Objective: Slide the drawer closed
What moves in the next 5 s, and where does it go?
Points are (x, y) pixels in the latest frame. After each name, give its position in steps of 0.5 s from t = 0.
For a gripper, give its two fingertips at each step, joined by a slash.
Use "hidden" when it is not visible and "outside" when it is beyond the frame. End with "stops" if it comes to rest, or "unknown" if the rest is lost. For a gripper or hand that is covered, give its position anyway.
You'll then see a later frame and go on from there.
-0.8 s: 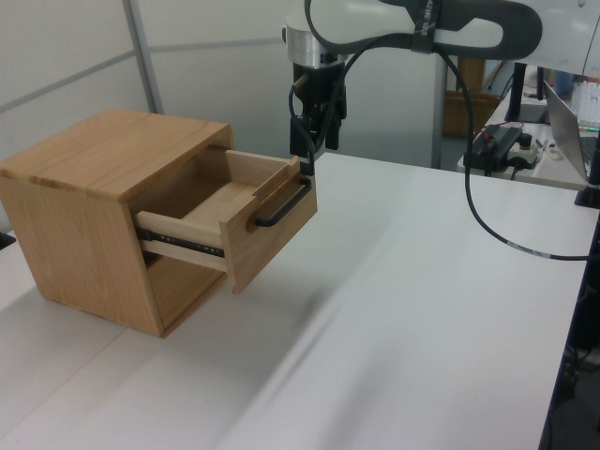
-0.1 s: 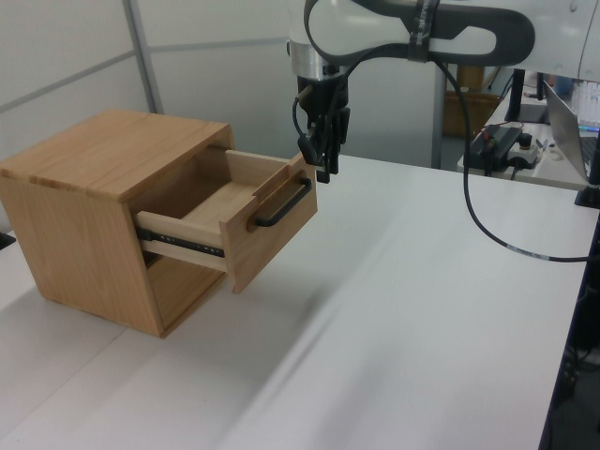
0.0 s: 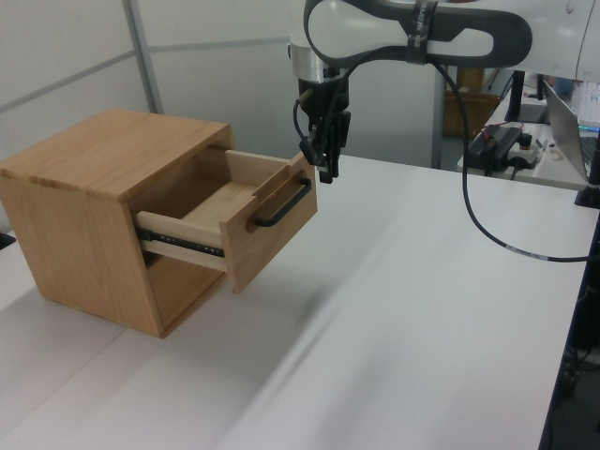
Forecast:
wooden drawer with black handle: (232, 212) (232, 212) (232, 212) (227, 210) (210, 205) (181, 197) (157, 190) stops
gripper: (328, 179)/(322, 186) (326, 194)/(325, 195) (315, 214)/(315, 214) (292, 217)/(291, 217) (261, 204)/(261, 204) (213, 196)/(212, 196) (185, 183)/(185, 183) (188, 176)/(187, 176) (237, 168)/(237, 168) (307, 174)/(305, 175) (338, 157)/(322, 170)

